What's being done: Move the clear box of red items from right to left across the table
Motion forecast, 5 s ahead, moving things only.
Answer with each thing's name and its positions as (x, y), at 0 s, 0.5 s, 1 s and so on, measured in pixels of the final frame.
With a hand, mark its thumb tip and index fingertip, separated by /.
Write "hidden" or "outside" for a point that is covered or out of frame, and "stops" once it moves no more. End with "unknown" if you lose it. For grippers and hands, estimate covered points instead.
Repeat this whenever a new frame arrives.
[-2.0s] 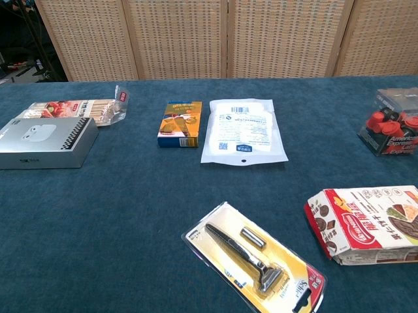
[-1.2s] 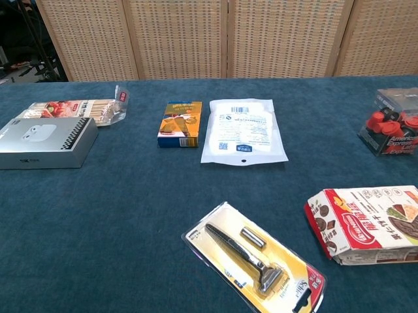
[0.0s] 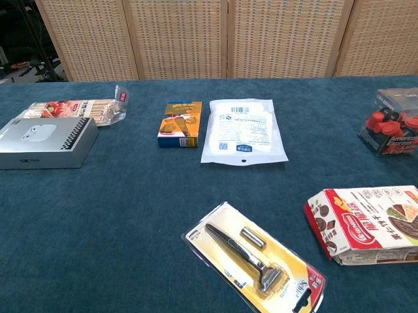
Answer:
clear box of red capsules: (396, 121) (396, 121) (396, 121) (396, 121) (396, 121) (394, 121) (375, 118) (340, 112) (291, 119) (242, 139) (202, 150)
right robot hand: outside (417, 108)/(377, 55) (417, 121)/(390, 75) (415, 125)/(386, 83) (410, 128)/(383, 90) (404, 125)/(392, 94) (381, 122)/(371, 91) (346, 117)/(333, 84) (298, 125)/(280, 86) (248, 147)/(230, 110) (206, 158)/(193, 121)

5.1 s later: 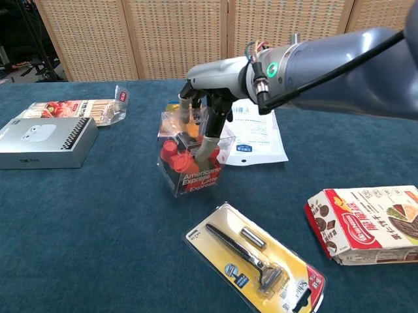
clear box of red capsules: (194, 151) (185, 172) (185, 175) (185, 175) (185, 175) (185, 175) (185, 175) (185, 175) (185, 175) (185, 175) (191, 175)
right robot hand: (199, 160)/(185, 122) (190, 182)/(173, 140) (207, 174)/(177, 116) (271, 140)/(238, 82) (345, 101)/(310, 39) outside outside outside outside outside outside
left robot hand: outside outside outside outside outside outside (1, 143)/(38, 63) (43, 137)/(90, 68) (113, 127)/(176, 78) (138, 145)/(202, 99) (160, 165)/(227, 120)

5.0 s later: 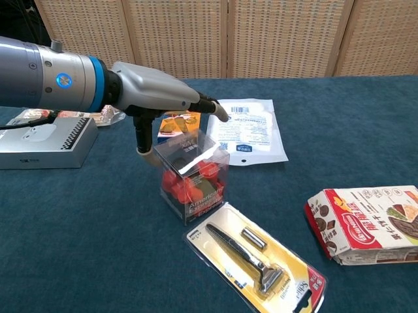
clear box of red capsules: (191, 175) (198, 177) (197, 165) (165, 135) (113, 97) (50, 82) hidden hidden hidden hidden hidden
left robot hand: (160, 165)/(227, 120) (173, 174)/(228, 139) (173, 164)/(218, 134) (140, 134)/(182, 103) (88, 97)/(128, 65) (25, 82)/(65, 51) outside outside outside outside outside

